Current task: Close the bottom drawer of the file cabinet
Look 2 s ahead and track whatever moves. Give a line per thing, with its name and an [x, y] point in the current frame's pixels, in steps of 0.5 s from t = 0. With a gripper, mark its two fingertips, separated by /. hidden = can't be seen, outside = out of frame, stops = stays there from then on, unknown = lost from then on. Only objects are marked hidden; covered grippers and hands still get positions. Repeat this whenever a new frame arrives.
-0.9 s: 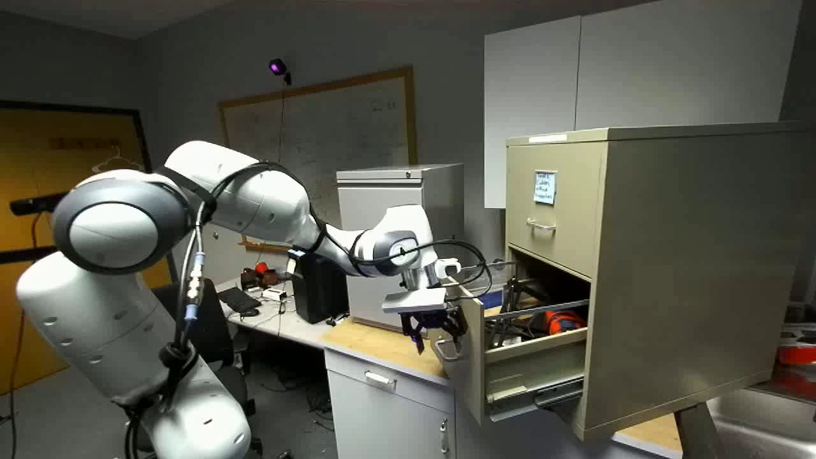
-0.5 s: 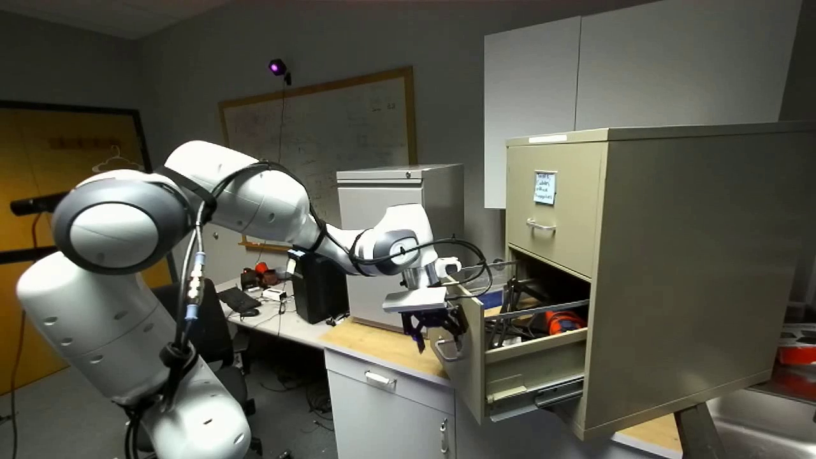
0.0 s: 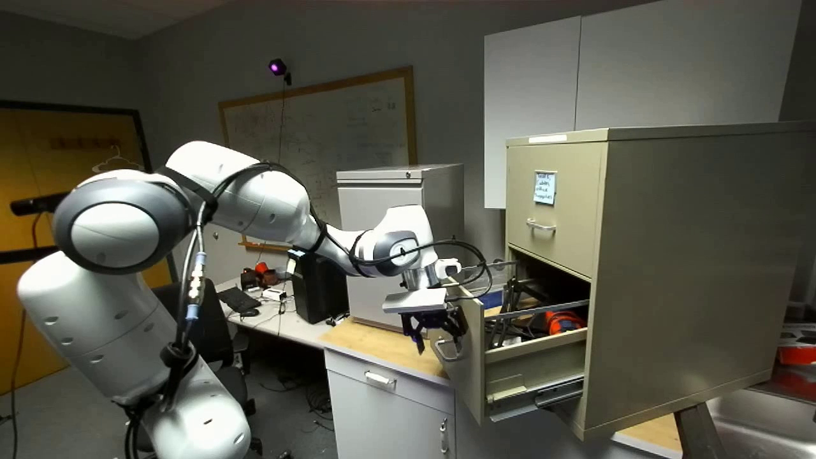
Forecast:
beige file cabinet drawer: [506, 344] [506, 344] [515, 341] [530, 335] [546, 329]
gripper: [460, 351]/[425, 352] [461, 341]/[437, 343] [467, 327]/[465, 327] [512, 317]/[512, 317] [551, 309]/[551, 309]

